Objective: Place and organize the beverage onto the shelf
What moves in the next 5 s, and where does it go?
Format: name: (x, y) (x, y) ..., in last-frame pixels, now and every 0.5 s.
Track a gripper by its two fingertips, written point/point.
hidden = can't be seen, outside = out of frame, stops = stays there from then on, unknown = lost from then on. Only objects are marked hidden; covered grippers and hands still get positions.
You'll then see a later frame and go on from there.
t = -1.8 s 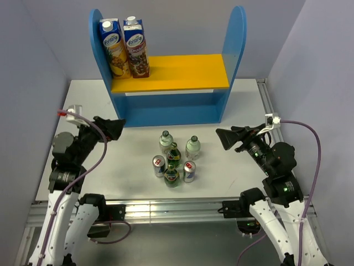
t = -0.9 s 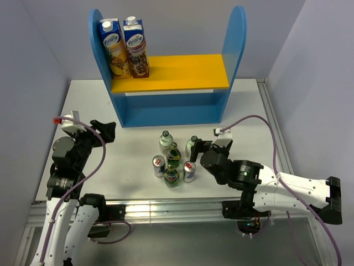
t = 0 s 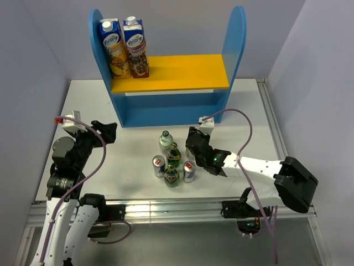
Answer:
clear glass bottle: (192, 148) (195, 145) (196, 143) hidden (206, 69) hidden hidden (212, 58) stops
robot's right gripper: (190, 134)/(198, 135) (192, 131)/(198, 132) (200, 117)/(206, 118) (203, 99)/(208, 100) (210, 63)/(217, 65) (204, 43)/(211, 44) (216, 42)/(222, 44) (217, 39)/(224, 42) (208, 36)/(228, 43) (202, 37)/(224, 43) (202, 48)/(225, 54)

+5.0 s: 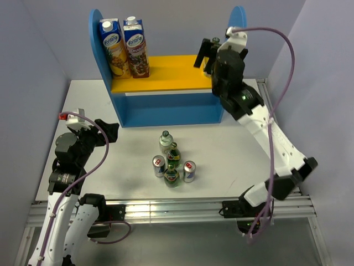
clear glass bottle: (166, 143) (166, 143) (166, 143) (166, 143) (166, 143) (165, 142) (164, 142) (164, 135) (170, 106) (182, 74) (188, 67)
robot's left gripper: (99, 126)/(117, 124) (97, 123)/(115, 119) (88, 121)/(107, 115) stops
robot's right gripper: (201, 52)/(224, 57) (176, 125)/(196, 120) (153, 129)/(172, 123) (153, 133)/(172, 128) (156, 136)/(172, 132) (159, 134)/(167, 132) (160, 134)/(166, 133) (160, 129)/(167, 127) (165, 103)/(171, 102) (187, 50)/(196, 51) (186, 49)/(194, 50)

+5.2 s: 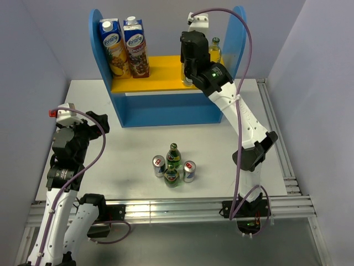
clear glass bottle: (189, 66) (194, 59) stops
green glass bottle: (174, 156) (174, 156) (174, 156) (174, 156) (174, 156) (174, 156) (174, 156) (173, 156) (173, 156) (172, 155) (190, 141)
robot's left gripper: (86, 121)/(105, 115) (87, 121)/(106, 115) (87, 121)/(106, 115) (87, 121)/(106, 115) (86, 121)/(105, 115) (100, 120)/(119, 117) (128, 135)/(148, 135) (138, 149)/(158, 150) (138, 153)/(158, 155) (127, 151)/(148, 152) (106, 144)/(128, 143)
robot's right gripper: (188, 47)/(195, 48) (193, 40)/(201, 41) (189, 38)/(201, 40) (183, 44)/(203, 45) (193, 51)/(215, 55) (185, 142)/(204, 139) (179, 156)/(197, 153) (171, 155)/(189, 151) (166, 150)/(178, 147) (170, 146)/(176, 144) (188, 130)/(195, 129)

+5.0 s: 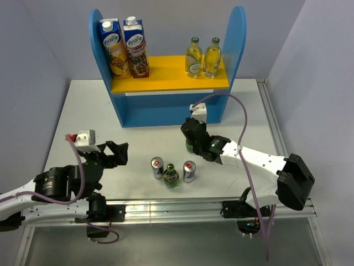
clear glass bottle: (212, 58) (212, 58) (212, 58) (212, 56) (212, 52) stops
clear glass bottle: (194, 58) (194, 58) (194, 58) (194, 57) (194, 54) stops
green glass bottle: (192, 140) (206, 120) hidden hidden hidden hidden hidden (205, 100) stops
robot's right gripper: (190, 128)/(197, 127) (207, 109)/(213, 110) (209, 102)/(214, 103) (208, 94)/(213, 96) (207, 90)/(212, 92) (202, 89)/(218, 95) (201, 90)/(218, 97) (196, 101)/(215, 109) (171, 170)/(191, 164) (165, 182)/(186, 174) (165, 170)/(176, 167)

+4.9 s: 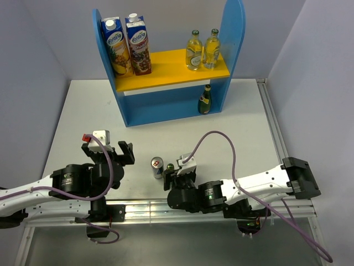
green glass bottle: (171, 176) (171, 174) (181, 153) (190, 124) hidden hidden hidden (191, 97) stops
robot's left gripper: (108, 145)/(131, 143) (109, 145)/(132, 144) (109, 145)/(132, 144) (109, 145)/(132, 144) (109, 145)/(132, 144) (108, 145)/(132, 144) (109, 145)/(132, 144) (109, 145)/(132, 144) (120, 146)/(143, 148) (141, 163)/(162, 167) (150, 169)/(169, 172)
robot's right gripper: (163, 172)/(179, 167) (166, 168)/(174, 166) (178, 144)/(185, 143) (189, 113)/(196, 113) (186, 97)/(192, 97) (189, 89)/(195, 90) (186, 88)/(200, 90) (184, 86)/(202, 89) (183, 100)/(204, 105) (190, 162)/(211, 160) (195, 179)/(214, 176)

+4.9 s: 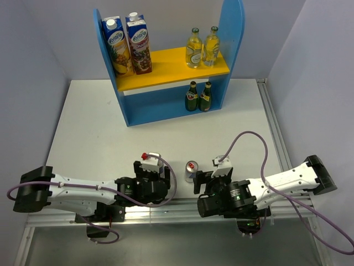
silver and blue can: (158, 167) hidden hidden hidden hidden hidden hidden hidden hidden (141, 106) (141, 106)
silver and blue can: (191, 171) (191, 171) (192, 169) (192, 166) (192, 167) (193, 167) (193, 168) (193, 169) (193, 172) (188, 151) hidden
robot's left gripper: (149, 168)/(169, 172) (156, 161)/(168, 162) (154, 153)/(165, 154) (142, 135)/(153, 134) (139, 114)/(149, 113) (135, 110)/(145, 108) (134, 107)/(144, 104) (131, 108)/(148, 103) (136, 111)/(153, 108) (130, 120)/(150, 115) (99, 127)/(121, 120)
robot's right gripper: (194, 178)/(214, 175) (185, 177)/(203, 175) (185, 172)/(196, 171) (185, 169)/(196, 168) (185, 169)/(196, 169) (185, 170)/(197, 170) (186, 171)/(197, 171) (186, 171)/(197, 171) (187, 174)/(198, 174) (184, 162)/(195, 162) (157, 114)/(169, 114)

